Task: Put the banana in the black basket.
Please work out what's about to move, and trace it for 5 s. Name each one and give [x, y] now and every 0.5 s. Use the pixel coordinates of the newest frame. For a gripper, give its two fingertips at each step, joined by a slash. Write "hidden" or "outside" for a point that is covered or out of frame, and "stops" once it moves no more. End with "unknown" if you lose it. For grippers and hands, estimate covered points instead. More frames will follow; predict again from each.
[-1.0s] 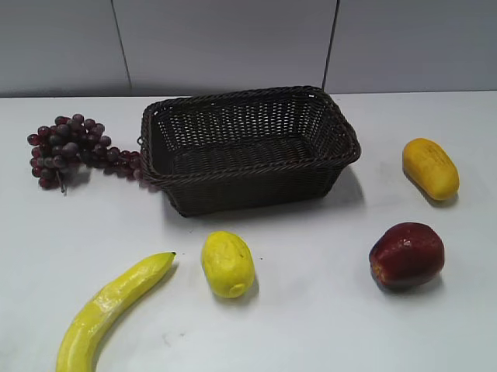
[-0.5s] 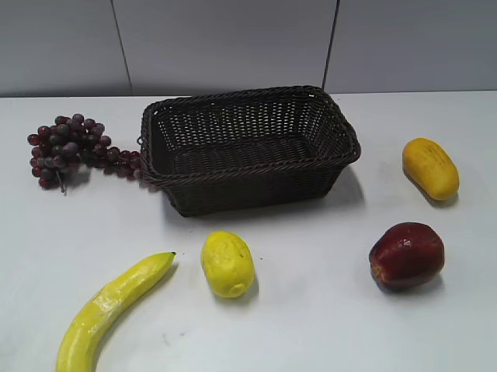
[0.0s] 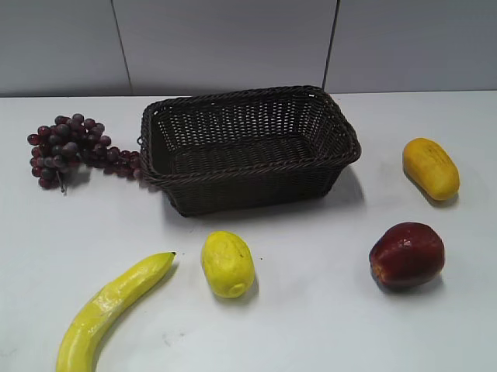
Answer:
yellow banana: [108, 308] [108, 308] [108, 308] [108, 308] [107, 309] [95, 296] [66, 200] [150, 44] [234, 79] [237, 114] [240, 149]
robot's left gripper: outside outside outside [70, 305]/[100, 327] [83, 318]/[112, 339] [73, 332]/[91, 347] [48, 196]/[63, 216] [139, 39]/[150, 62] [225, 80]/[230, 100] [236, 113]/[241, 132] [218, 96]/[229, 135]

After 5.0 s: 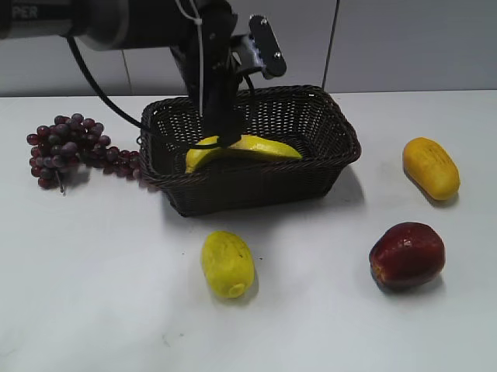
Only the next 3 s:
robot's left gripper: [218, 96]/[229, 135] [110, 66]/[137, 100] [36, 67]/[77, 78] outside outside outside outside

